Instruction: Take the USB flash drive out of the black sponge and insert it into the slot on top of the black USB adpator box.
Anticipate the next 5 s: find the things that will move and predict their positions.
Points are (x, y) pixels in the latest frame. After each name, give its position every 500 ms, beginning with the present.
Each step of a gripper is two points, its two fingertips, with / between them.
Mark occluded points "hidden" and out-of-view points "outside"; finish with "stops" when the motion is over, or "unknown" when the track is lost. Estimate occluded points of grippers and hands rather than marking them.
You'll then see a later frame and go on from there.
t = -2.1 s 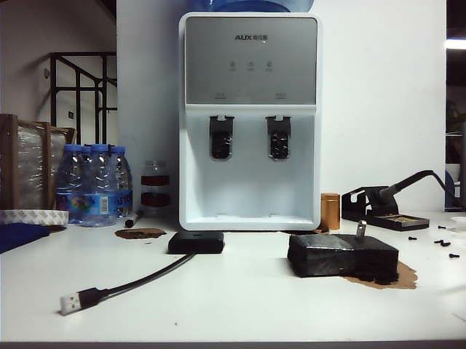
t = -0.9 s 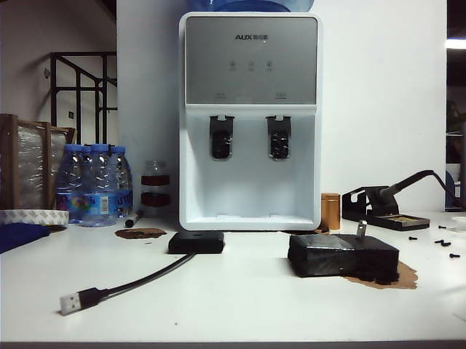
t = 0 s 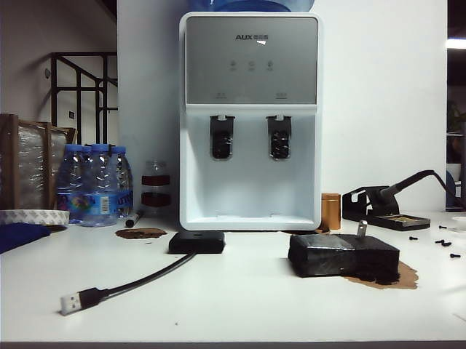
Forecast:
robot's left gripper: outside outside (250, 65)/(250, 65) (272, 160)/(272, 160) (293, 202)/(293, 202) (282, 203)/(282, 203) (308, 194)/(308, 194) (316, 233)/(316, 233) (330, 225)/(330, 225) (335, 227)/(335, 227) (338, 236)/(338, 236)
robot's right gripper: outside outside outside outside outside outside outside outside/(440, 32) (405, 57)/(437, 87) (398, 91)/(437, 114) (414, 153)/(458, 171)

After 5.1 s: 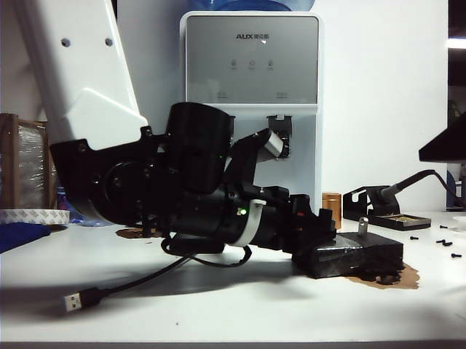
robot's right gripper: (416, 155)/(461, 172) (372, 120)/(414, 140) (349, 158)/(388, 166) (345, 192)/(385, 200) (334, 228)/(374, 234) (334, 207)/(373, 213) (340, 228)/(363, 231) (350, 225)/(356, 226) (352, 226)/(355, 226) (349, 222)/(352, 223) (347, 213)/(350, 214)

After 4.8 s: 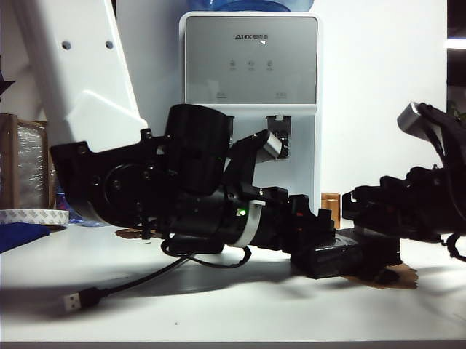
silver USB flash drive: hidden (341, 194) (345, 138) (351, 63) hidden hidden (246, 1) (233, 57) (219, 111) (207, 154) (196, 177)
robot's left gripper: (338, 237)/(338, 237) (338, 238)/(338, 238) (339, 223)/(339, 223) (294, 101)/(294, 101) (181, 21)/(181, 21) (102, 101)/(102, 101) (96, 109)/(96, 109) (87, 141)/(87, 141) stops
robot's right gripper: (349, 220)/(352, 220) (338, 191)/(340, 191) (340, 129)/(342, 130) (348, 13)/(350, 15) outside outside outside (233, 51)/(234, 53) (211, 104)/(212, 106) (200, 155)/(200, 156) (191, 171)/(192, 172)

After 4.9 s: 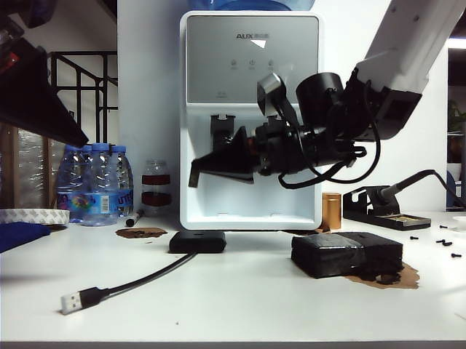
silver USB flash drive: (195, 174) (200, 195) (198, 212) (200, 211) (202, 191) (202, 198) (202, 213) (195, 217) (199, 220) (205, 220) (196, 221)
robot's left gripper: (86, 143)/(86, 143) (86, 143)/(86, 143) (82, 160)/(82, 160) (91, 150)/(91, 150) (89, 148)/(89, 148) (89, 148)/(89, 148) (93, 145)/(93, 145) stops
robot's right gripper: (191, 165)/(191, 166) (190, 187)/(191, 187) (191, 205)/(192, 205) (195, 205)/(196, 204) (198, 185)/(198, 185) (198, 191)/(198, 191) (197, 206)/(198, 206) (186, 207)/(186, 207) (193, 217)/(194, 217) (201, 216)/(202, 216) (192, 218)/(193, 217)

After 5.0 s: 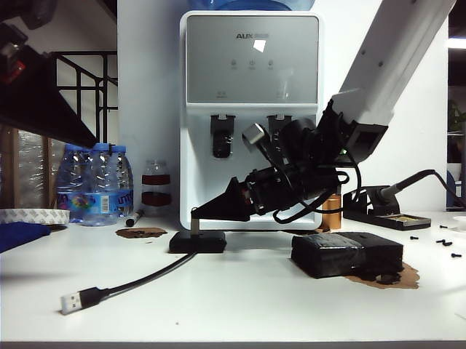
robot's left gripper: (95, 144)/(95, 144) (95, 144)/(95, 144) (97, 141)/(97, 141) (97, 141)/(97, 141) (97, 141)/(97, 141) (97, 141)/(97, 141) (91, 150)/(91, 150) (86, 156)/(86, 156) (87, 136)/(87, 136) stops
robot's right gripper: (192, 218)/(193, 218) (202, 217)/(202, 217) (198, 219)/(199, 219) (194, 222)/(194, 222) (194, 221)/(195, 221) (195, 222)/(196, 222) (198, 225)/(199, 225) (202, 229)/(202, 228) (207, 228)/(207, 228) (199, 229)/(200, 229) (199, 237)/(199, 236)

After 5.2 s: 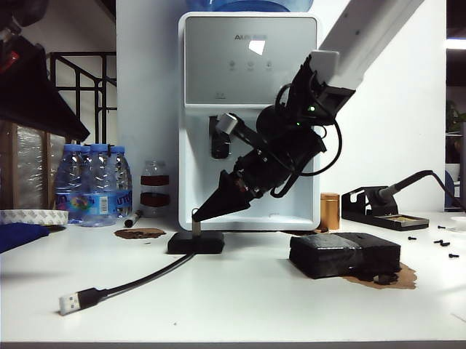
robot's left gripper: (87, 137)/(87, 137) (87, 136)/(87, 136) (87, 137)/(87, 137) (89, 135)/(89, 135) (88, 132)/(88, 132) (66, 34)/(66, 34) outside outside outside outside outside
robot's right gripper: (200, 237)/(200, 236) (204, 231)/(204, 231) (208, 237)/(209, 236) (207, 236)/(207, 236) (210, 241)/(215, 235) (208, 249)/(216, 242) (211, 168)/(219, 166) (223, 127)/(231, 132) (244, 65)/(257, 77) (302, 9)/(313, 28) outside

